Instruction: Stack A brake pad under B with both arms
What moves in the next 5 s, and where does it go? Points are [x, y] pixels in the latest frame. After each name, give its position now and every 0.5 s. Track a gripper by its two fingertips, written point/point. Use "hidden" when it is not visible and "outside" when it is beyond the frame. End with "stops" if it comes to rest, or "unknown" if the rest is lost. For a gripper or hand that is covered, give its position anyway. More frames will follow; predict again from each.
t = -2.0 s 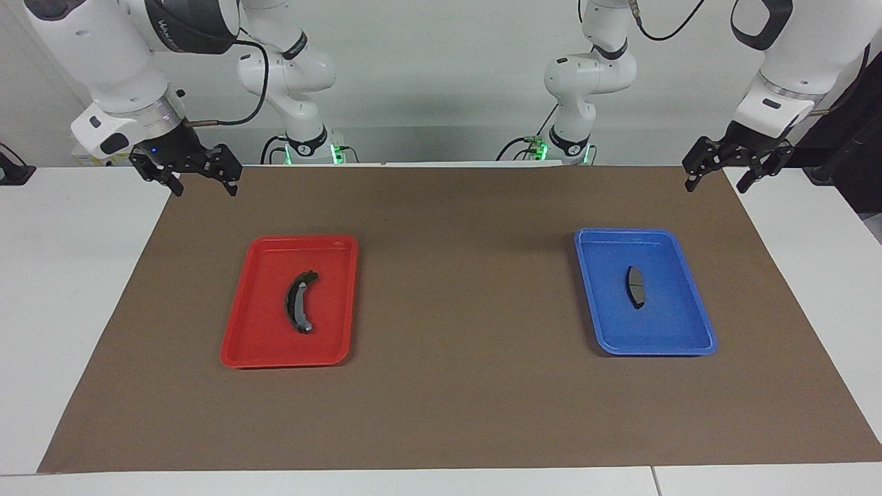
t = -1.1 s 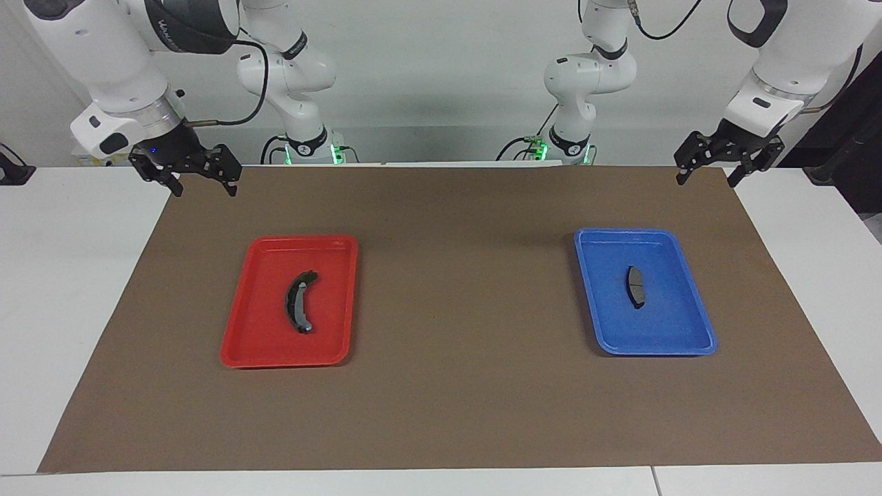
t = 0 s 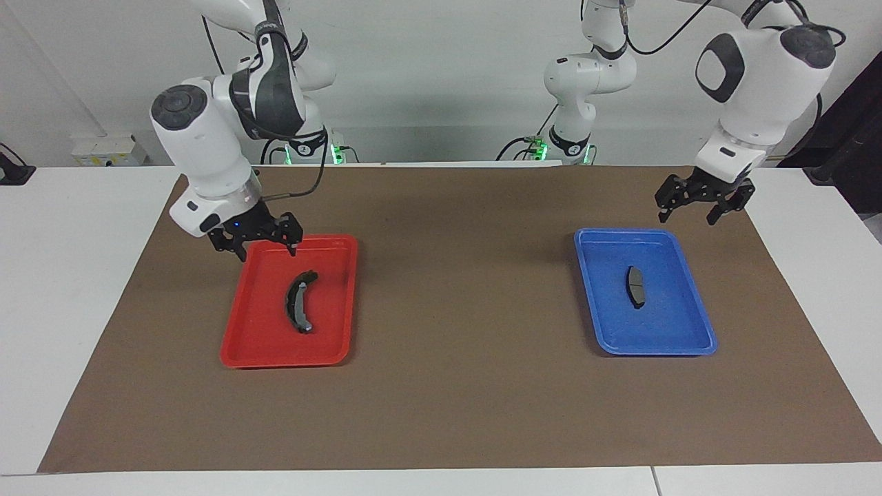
curved dark brake shoe: [300, 302] [300, 302] [300, 302] [300, 302] [300, 302] [300, 302] [297, 302] [291, 302] [279, 302] [271, 303] [271, 302]
small flat brake pad: [635, 287] [635, 287] [635, 287] [635, 287] [636, 287] [643, 287] [618, 281] [526, 264] [462, 265] [438, 275] [437, 279]
robot's left gripper: [665, 219]/[710, 221] [637, 254]/[677, 255] [623, 276]/[659, 277] [619, 286]/[650, 287] [628, 288]/[643, 289] [639, 286]/[656, 287] [604, 283]/[621, 282] [500, 260]/[517, 258] [449, 268]/[465, 267] [426, 278]/[441, 277] [426, 281]/[441, 280]
robot's right gripper: [247, 259]/[292, 254] [266, 286]/[307, 283] [275, 295]/[309, 293] [278, 300]/[307, 298] [280, 301]/[305, 299] [283, 301]/[304, 299] [285, 302]/[302, 300] [279, 300]/[297, 298] [267, 298]/[285, 297] stops

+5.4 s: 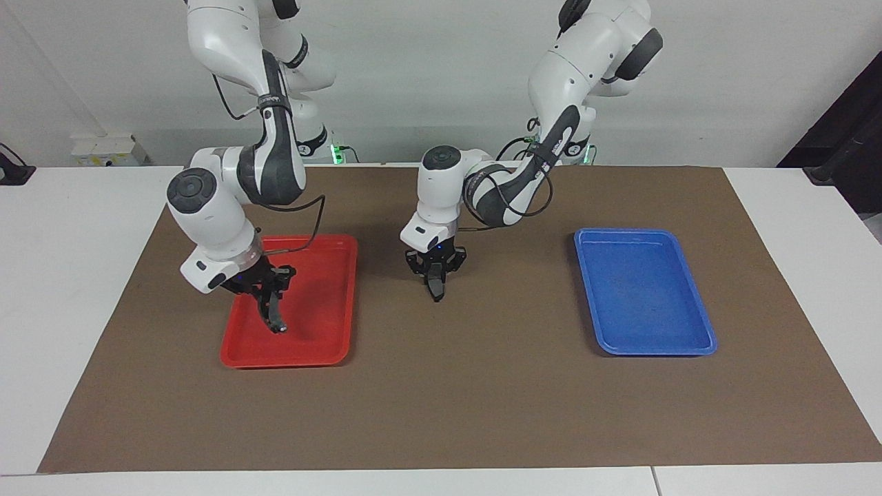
curved dark brake shoe: [271, 302] [270, 300] [282, 295] [335, 284] [395, 281] [423, 281] [430, 282] stops
robot's left gripper: [426, 284]/[442, 283] [431, 293]/[467, 287] [491, 257]/[533, 251] [627, 219]/[673, 213] [674, 200]/[720, 194] stops
robot's right gripper: [261, 297]/[279, 296] [259, 296]/[278, 294] [263, 290]/[282, 289] [323, 279]/[342, 276] [383, 274]/[401, 273] [412, 282]/[429, 280] [414, 282]/[431, 280] [417, 279]/[433, 277] [419, 278]/[435, 275] [419, 277]/[435, 275] [410, 276]/[445, 271]

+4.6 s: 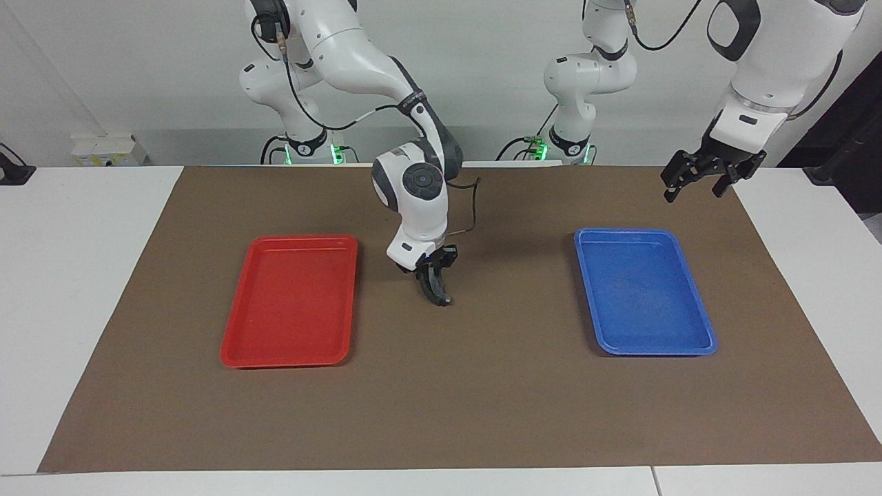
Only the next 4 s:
robot's right gripper: [418, 277]/[436, 275] [407, 276]/[444, 271] [324, 261]/[367, 259] [240, 218]/[287, 216] [208, 184]/[256, 184] [201, 188]/[249, 188] [186, 187]/[235, 189] [180, 187]/[229, 189] [168, 186]/[217, 188]

